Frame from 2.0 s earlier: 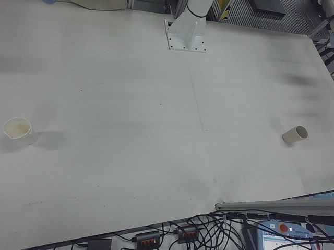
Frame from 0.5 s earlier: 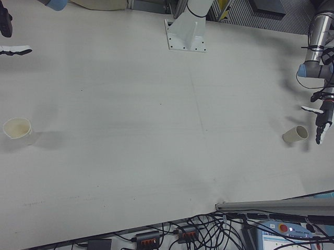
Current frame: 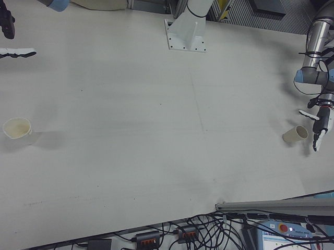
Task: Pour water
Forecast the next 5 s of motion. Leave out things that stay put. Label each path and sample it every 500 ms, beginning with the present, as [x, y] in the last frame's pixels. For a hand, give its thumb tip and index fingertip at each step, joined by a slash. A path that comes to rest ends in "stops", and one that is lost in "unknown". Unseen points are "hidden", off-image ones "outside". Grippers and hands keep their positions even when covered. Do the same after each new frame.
beige cup: [295, 134] [295, 134] [295, 134] [295, 134] [295, 133] [298, 132] [301, 130] [304, 126] [308, 122] [309, 120] [310, 119]
left robot hand: [36, 53]/[0, 94] [39, 53]/[0, 94] [40, 53]/[0, 95] [40, 53]/[0, 95] [38, 53]/[0, 94] [36, 56]/[0, 97] [33, 60]/[0, 101] [22, 85]/[0, 127] [11, 111]/[0, 157] [24, 115]/[0, 162] [35, 118]/[2, 163]
right robot hand: [299, 111]/[317, 149] [296, 113]/[316, 151] [291, 115]/[310, 153] [284, 117]/[301, 153] [283, 119]/[291, 140] [284, 123]/[293, 138] [286, 127]/[295, 137] [289, 125]/[298, 133] [293, 122]/[300, 128] [295, 119]/[302, 126] [296, 118]/[303, 124]

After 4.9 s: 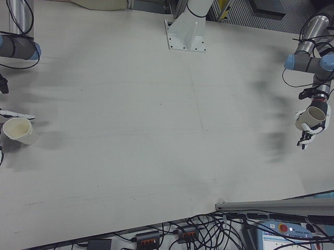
white paper cup: [20, 131] [20, 130] [20, 129] [25, 125] [40, 115] [73, 99] [128, 75] [155, 73] [175, 75] [186, 77] hidden
beige cup: [310, 119] [310, 119] [310, 119] [302, 118] [279, 117] [246, 112] [203, 104] [191, 102] [187, 101] [198, 104] [228, 112]
left robot hand: [35, 118]/[0, 166] [35, 120]/[9, 154] [35, 123]/[18, 141] [41, 122]/[29, 131] [58, 115]/[43, 122] [94, 100]/[79, 105] [154, 77]/[138, 80] [180, 72]/[169, 79] [198, 72]/[193, 84] [208, 72]/[207, 87] outside
right robot hand: [296, 118]/[303, 124] [296, 118]/[303, 124] [296, 118]/[303, 124] [288, 117]/[294, 124] [264, 116]/[269, 122] [233, 111]/[236, 119] [192, 102]/[192, 115] [181, 99]/[180, 112] [178, 98]/[177, 109] [188, 100]/[187, 111] [216, 109]/[218, 118]

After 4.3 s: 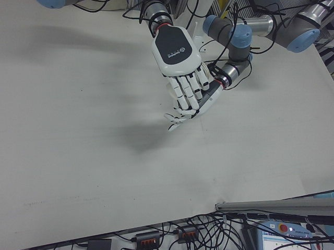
white paper cup: [186, 77] hidden hidden hidden hidden hidden [4, 145] [3, 142] [2, 137] [8, 144] [12, 148]
beige cup: [185, 101] [216, 109] [246, 117] [277, 125] [287, 126] [295, 127] [303, 128] [306, 129] [307, 130] [311, 132] [314, 133]
left robot hand: [208, 72]/[207, 87] outside outside outside outside outside [19, 140]/[2, 155] [17, 135]/[1, 153] [14, 130]/[0, 150] [14, 120]/[0, 154] [15, 114]/[0, 156]
right robot hand: [176, 97]/[175, 108] [205, 105]/[206, 115] [233, 114]/[237, 122] [261, 123]/[268, 129] [271, 124]/[278, 131] [280, 125]/[286, 132] [288, 126]/[294, 133] [291, 127]/[297, 134] [292, 129]/[299, 135] [297, 132]/[304, 138] [300, 132]/[307, 139]

